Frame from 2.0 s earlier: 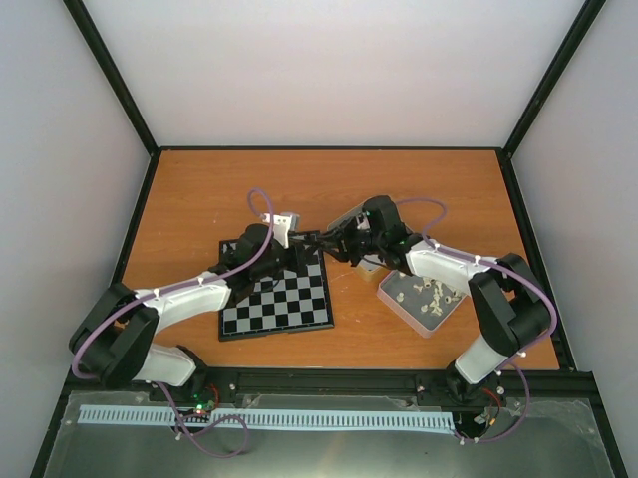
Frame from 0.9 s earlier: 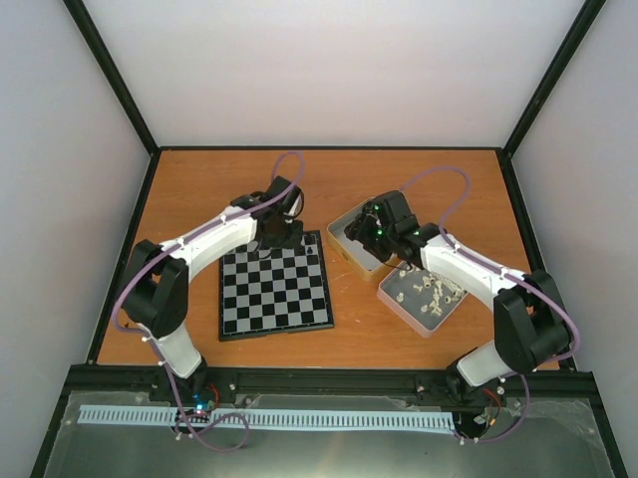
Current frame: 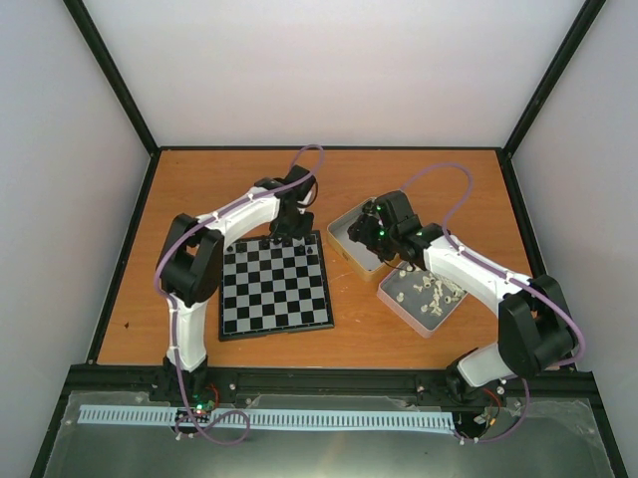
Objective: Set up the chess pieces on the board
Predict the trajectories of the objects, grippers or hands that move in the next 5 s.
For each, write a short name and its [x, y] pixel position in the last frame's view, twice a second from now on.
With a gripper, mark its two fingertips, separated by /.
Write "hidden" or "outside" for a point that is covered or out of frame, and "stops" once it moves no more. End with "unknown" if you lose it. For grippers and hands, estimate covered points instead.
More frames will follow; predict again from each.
left gripper: [284, 240]/[291, 240] [283, 241]/[292, 241] [282, 241]/[292, 241] [290, 229]/[298, 229] [289, 232]/[296, 231] [282, 246]/[288, 243] stops
right gripper: [349, 231]/[353, 238] [349, 231]/[353, 238] [349, 231]/[353, 238] [357, 229]/[362, 236] [364, 235]/[371, 239] [367, 237]/[376, 239] [370, 227]/[379, 229] [375, 228]/[384, 230] [380, 232]/[389, 233] [385, 235]/[393, 235] [386, 241]/[394, 240]

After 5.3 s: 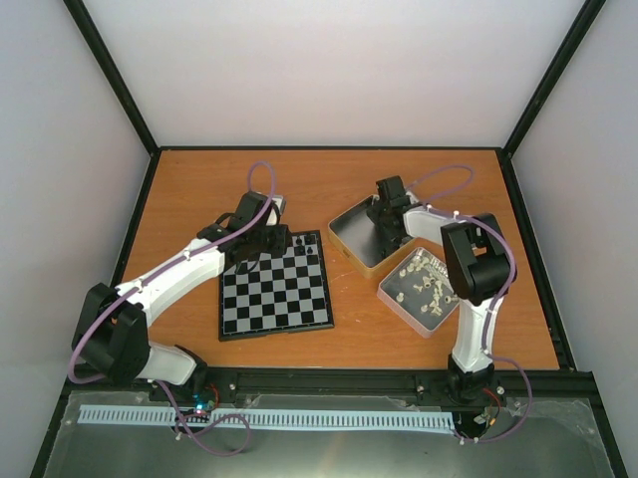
black chess piece: hidden [397, 243] [398, 241] [399, 239] hidden hidden hidden [338, 211] hidden hidden [318, 303]
left gripper: [282, 250]/[289, 244] [282, 250]/[289, 244] [282, 250]/[289, 244] [282, 250]/[289, 244] [282, 250]/[289, 244] [281, 239]/[288, 234] [278, 219]/[286, 217] [277, 223]/[286, 223] [273, 237]/[279, 243] [280, 255]/[284, 264] [282, 261]/[285, 270]
right gripper: [387, 245]/[395, 243] [385, 229]/[393, 230] [382, 228]/[390, 229] [385, 231]/[393, 230] [387, 233]/[394, 232] [377, 227]/[381, 229] [348, 210]/[349, 216] [328, 223]/[329, 229] [308, 264]/[311, 269] [314, 294]/[318, 299] [315, 300]/[322, 304]

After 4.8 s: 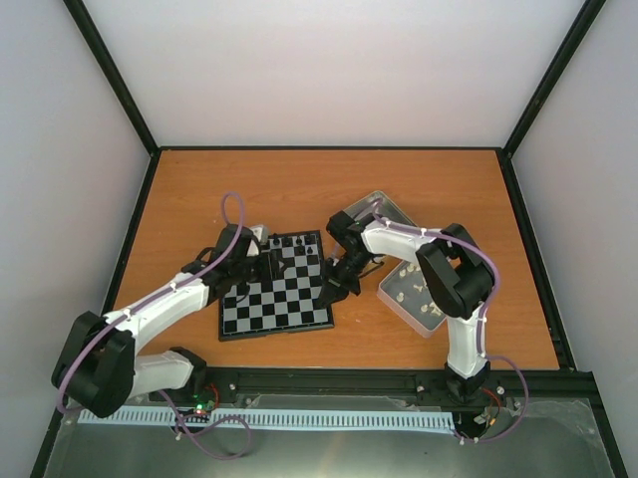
black chess piece: [318, 303] [318, 304] [318, 304] [318, 304] [318, 304] [318, 304] hidden hidden hidden hidden [253, 244]
left gripper: [281, 261]/[284, 270] [284, 261]/[287, 270] [302, 279]/[300, 289] [321, 299]/[315, 309] [321, 301]/[316, 308] [320, 301]/[316, 307] [296, 285]/[294, 289] [252, 255]/[258, 255] [250, 246]/[256, 246] [250, 243]/[257, 243] [249, 231]/[258, 229]
right gripper: [316, 301]/[321, 305] [313, 299]/[323, 304] [332, 279]/[343, 284] [365, 267]/[373, 272] [364, 270]/[372, 275] [366, 271]/[374, 276] [366, 268]/[374, 273] [365, 268]/[373, 273] [366, 270]/[374, 275] [366, 267]/[374, 272] [372, 260]/[380, 266]

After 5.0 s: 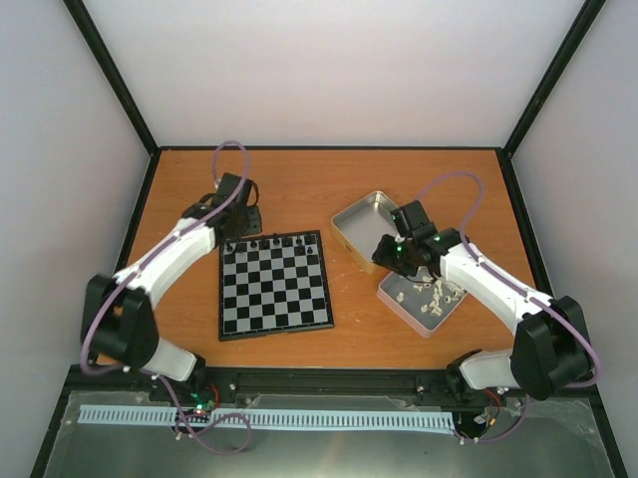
yellow metal tin: [376, 232] [376, 232] [376, 232] [376, 232] [376, 232] [376, 232] [376, 232] [380, 229] [390, 224] [392, 222] [381, 228]
black pawn: hidden hidden hidden hidden hidden [407, 231] hidden [410, 228] [416, 223] [417, 222] [404, 227]
black pawn: hidden hidden hidden hidden [399, 239] [399, 239] [399, 239] [403, 236] [413, 228] [417, 227] [406, 232]
small black chess piece: hidden [384, 250] hidden [384, 250] [384, 250] [384, 250] [384, 250] [389, 247] [401, 240] [413, 237] [406, 244]
left gripper: [249, 230]/[258, 228] [241, 224]/[250, 223] [243, 215]/[254, 214] [262, 205]/[271, 207] [271, 188]/[277, 192] [278, 177]/[282, 183] [319, 178]/[321, 184] [345, 197]/[345, 203] [345, 218]/[344, 225] [337, 212]/[336, 219] [312, 196]/[312, 202]
right gripper: [373, 259]/[381, 265] [373, 237]/[378, 243] [360, 244]/[366, 251] [353, 239]/[360, 245] [354, 227]/[364, 230] [364, 230]/[374, 232] [386, 228]/[395, 230] [393, 219]/[401, 221] [392, 210]/[401, 211] [373, 216]/[382, 218] [349, 235]/[358, 237]

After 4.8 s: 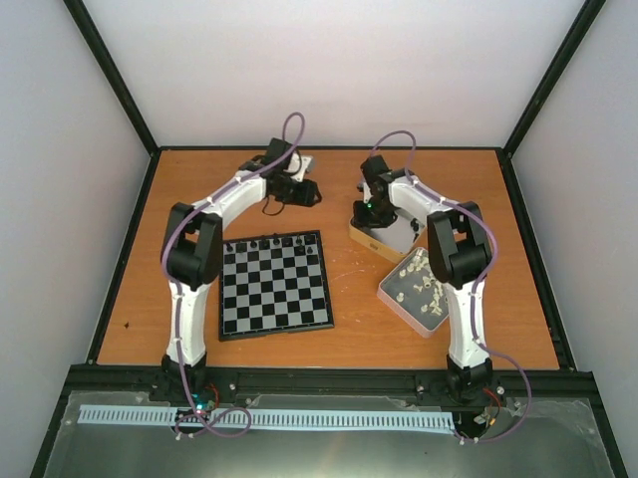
yellow metal tin: [389, 224] [372, 234] stops
black pawn: [414, 223] [392, 231] [388, 227] [385, 224] [385, 225] [382, 225] [371, 223] hidden hidden hidden [287, 252]
black pawn: [415, 228] [396, 236] [393, 231] stops
small black chess piece: [415, 237] [395, 253] [394, 253] [393, 253] [395, 253] [395, 253] [395, 253] hidden hidden hidden hidden
left gripper: [320, 195]/[320, 201] [302, 197]/[301, 204] [290, 197]/[289, 203] [281, 196]/[280, 202] [279, 195]/[278, 201] [271, 196]/[270, 202] [243, 199]/[243, 206] [233, 204]/[233, 211] [223, 209]/[223, 216] [214, 214]/[214, 220] [215, 214]/[216, 220]
right gripper: [355, 223]/[364, 225] [341, 251]/[350, 253] [362, 232]/[371, 233] [379, 218]/[387, 219] [381, 223]/[389, 223] [379, 223]/[385, 224] [364, 223]/[370, 224] [336, 233]/[342, 234] [308, 244]/[314, 244] [284, 253]/[290, 253] [284, 246]/[292, 247]

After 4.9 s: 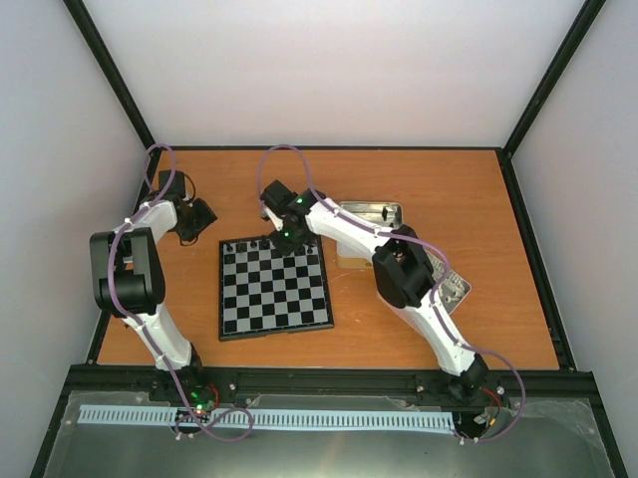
left gripper: [215, 214]/[215, 220] [214, 209]/[215, 214] [209, 204]/[211, 209] [205, 207]/[207, 214] [208, 217]/[210, 225] [209, 219]/[211, 227] [210, 219]/[212, 227] [210, 219]/[212, 227] [204, 218]/[207, 227] [197, 222]/[203, 233] [195, 228]/[204, 245]
right gripper: [283, 251]/[291, 251] [318, 220]/[326, 223] [371, 215]/[379, 215] [384, 219]/[392, 219] [387, 225]/[395, 225] [387, 228]/[395, 228] [387, 227]/[394, 227] [387, 226]/[393, 226] [358, 214]/[364, 215] [306, 225]/[312, 226] [269, 254]/[275, 255]

